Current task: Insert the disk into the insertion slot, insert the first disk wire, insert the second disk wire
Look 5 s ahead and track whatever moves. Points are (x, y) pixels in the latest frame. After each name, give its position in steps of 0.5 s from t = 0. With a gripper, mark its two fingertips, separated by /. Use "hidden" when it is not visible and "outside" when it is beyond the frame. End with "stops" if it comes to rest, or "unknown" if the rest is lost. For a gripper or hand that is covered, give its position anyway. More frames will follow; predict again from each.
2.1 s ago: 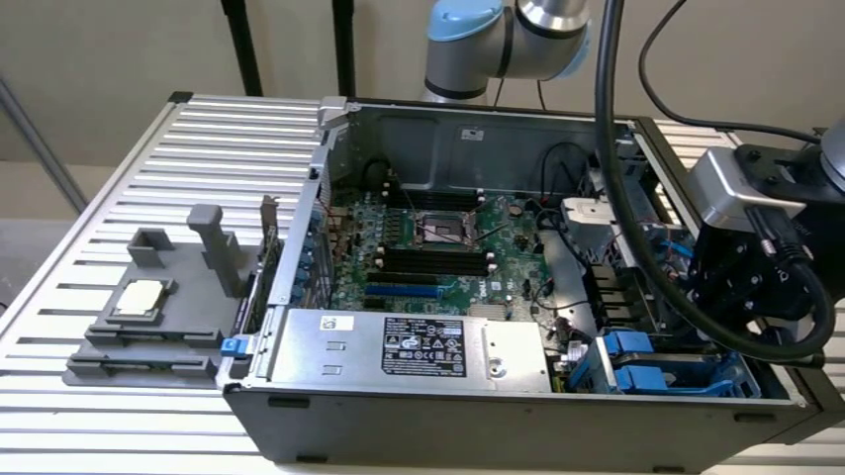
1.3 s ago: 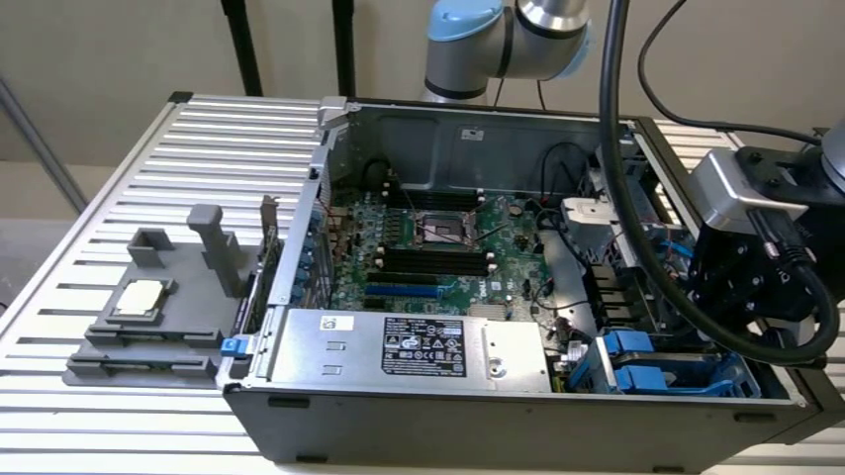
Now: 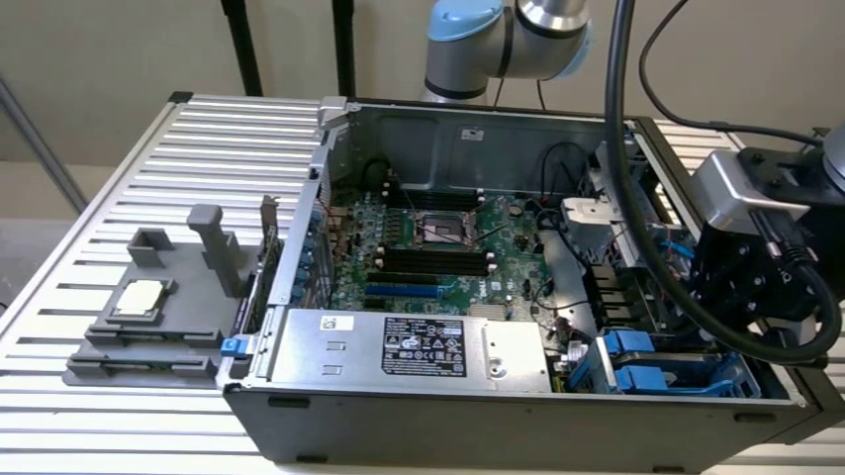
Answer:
gripper: (685, 329)/(688, 336) (684, 330)/(687, 337) (684, 330)/(686, 337) (684, 329)/(687, 338) (686, 322)/(691, 338) (681, 320)/(687, 336) (666, 320)/(672, 337) (658, 320)/(663, 337) stops

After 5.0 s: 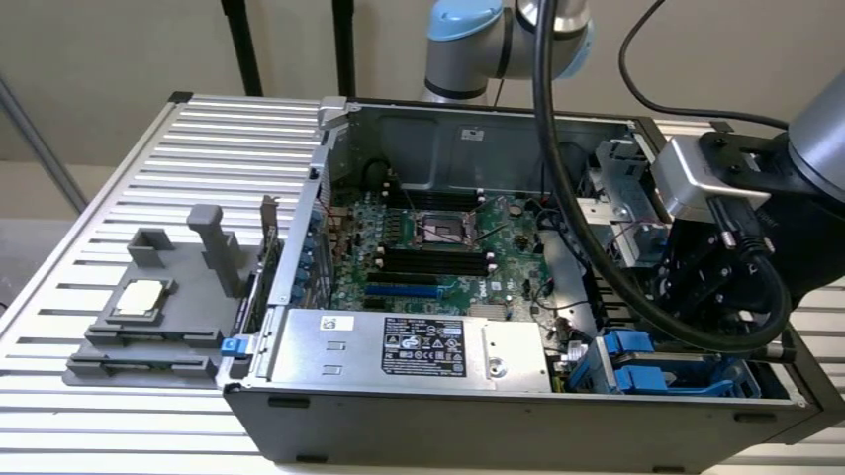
gripper: (657, 316)/(661, 332) (656, 314)/(661, 331) (658, 310)/(663, 327) (670, 296)/(675, 312) (688, 290)/(694, 307) (691, 282)/(697, 299) (694, 277)/(700, 294) (697, 277)/(704, 293) (697, 277)/(703, 293) (693, 279)/(700, 295) (691, 281)/(697, 297)

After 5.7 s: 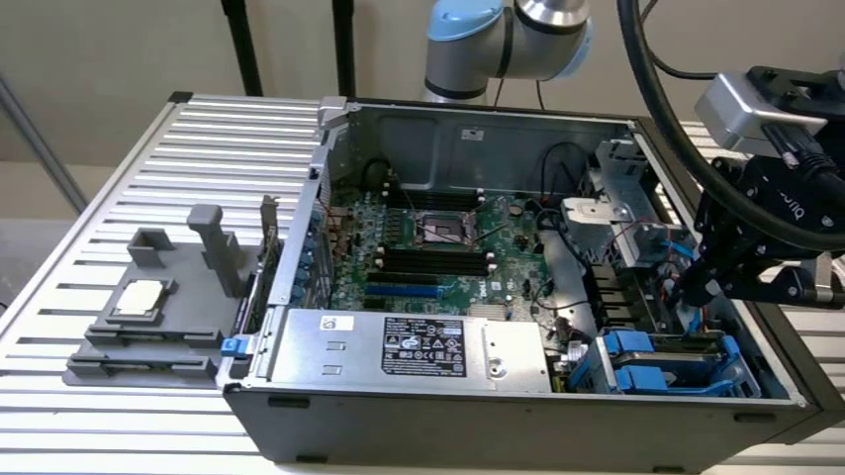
gripper: (688, 284)/(694, 297) (689, 287)/(692, 294) (682, 288)/(685, 295) (679, 293)/(682, 300) (680, 304)/(683, 311) (680, 313)/(682, 321) (679, 317)/(681, 324) (678, 318)/(681, 325) stops

